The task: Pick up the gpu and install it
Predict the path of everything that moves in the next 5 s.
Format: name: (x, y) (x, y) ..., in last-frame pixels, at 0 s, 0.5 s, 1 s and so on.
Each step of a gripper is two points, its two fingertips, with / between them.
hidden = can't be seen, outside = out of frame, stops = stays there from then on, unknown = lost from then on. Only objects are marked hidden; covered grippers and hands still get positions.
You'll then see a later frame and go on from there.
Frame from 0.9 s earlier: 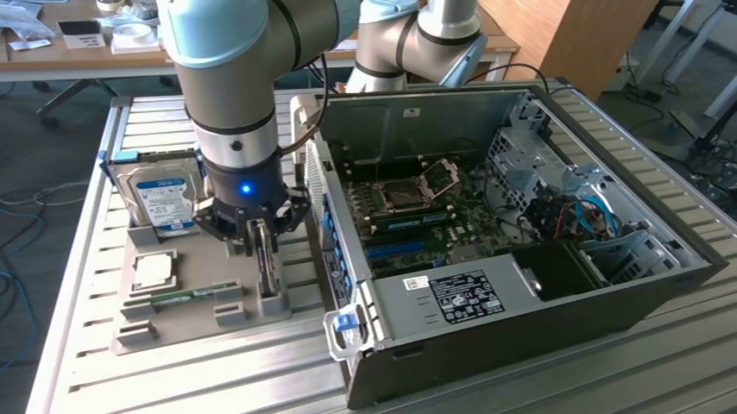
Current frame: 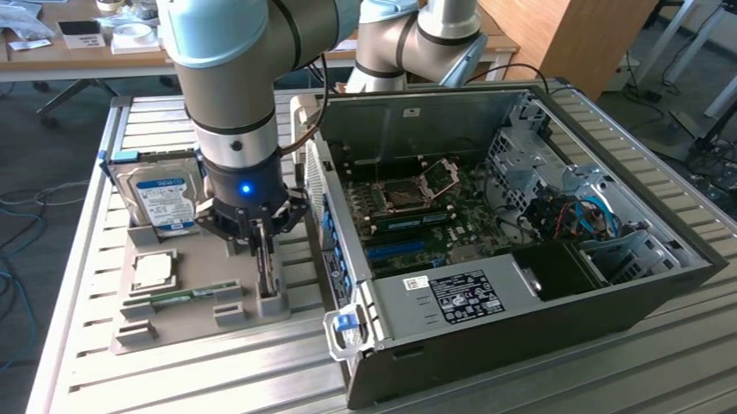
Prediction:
graphics card: (265, 258) (265, 258) (265, 258) (265, 258) (265, 258) (264, 256) (263, 252) (262, 245) (260, 238) (259, 231) (257, 222)
gripper: (271, 251)/(258, 253) (271, 251)/(258, 253) (271, 251)/(258, 253) (271, 251)/(258, 253) (271, 251)/(258, 253) (271, 250)/(258, 252) (270, 245)/(257, 248) (269, 240)/(256, 242) (268, 233)/(255, 236) (267, 227)/(253, 229) (266, 218)/(252, 220)

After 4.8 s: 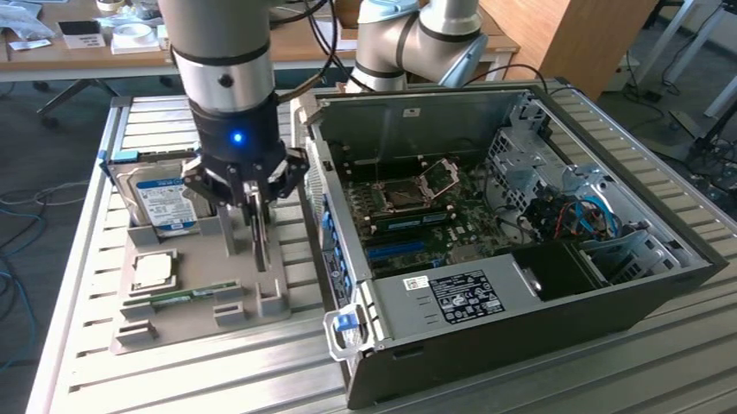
graphics card: (258, 227) (256, 216) (254, 205) (252, 193) (251, 184) (250, 175) (249, 165) (248, 156) (247, 152) stops
gripper: (266, 222)/(252, 224) (265, 212)/(251, 214) (264, 202)/(249, 204) (262, 190)/(246, 192) (260, 179)/(244, 181) (259, 170)/(243, 172) (257, 160)/(241, 161) (256, 154)/(239, 156) (255, 146)/(238, 148) stops

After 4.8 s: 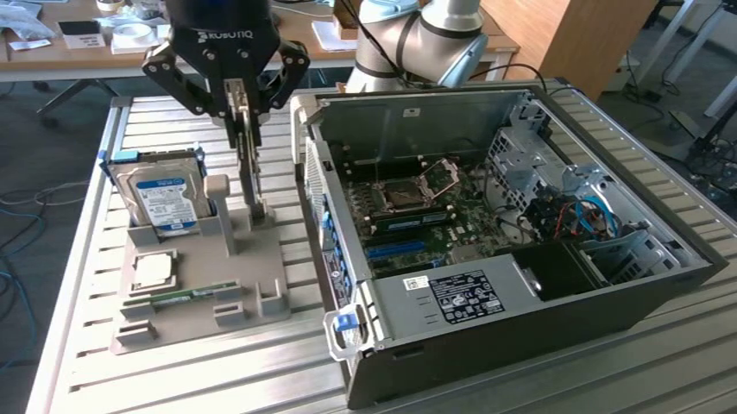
graphics card: (246, 147) (254, 145) (262, 144) (270, 142) (282, 140) (296, 139) (311, 137) (328, 137) (348, 136) (367, 135) (385, 134)
gripper: (255, 145)/(238, 147) (259, 145)/(242, 146) (266, 143)/(249, 145) (276, 141)/(259, 143) (289, 139)/(272, 141) (301, 138)/(285, 140) (317, 136)/(301, 138) (333, 134)/(318, 136) (350, 132)/(335, 134) (369, 130)/(354, 131) (388, 128)/(374, 129)

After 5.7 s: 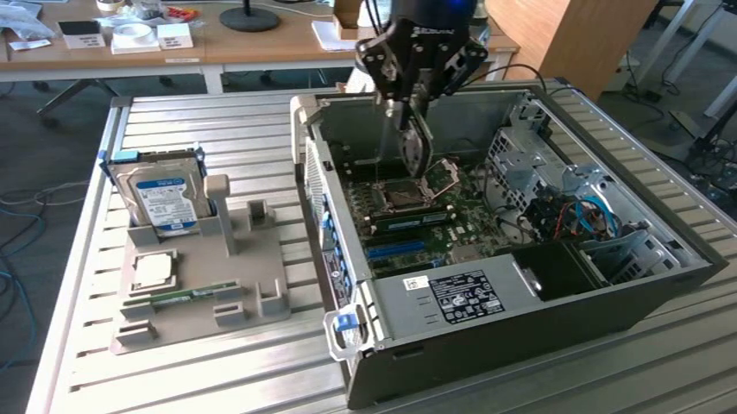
graphics card: (411, 132) (429, 130) (444, 129) (459, 127) (471, 125) (484, 123) (495, 122) (503, 121) (510, 120) (518, 119) (523, 118)
gripper: (414, 125)/(400, 126) (431, 123)/(417, 124) (445, 121)/(432, 123) (459, 120)/(445, 121) (473, 119)/(460, 120) (487, 117)/(475, 118) (502, 116)/(489, 117) (515, 114)/(503, 115) (525, 113)/(513, 114) (527, 113)/(515, 114) (533, 112)/(521, 113)

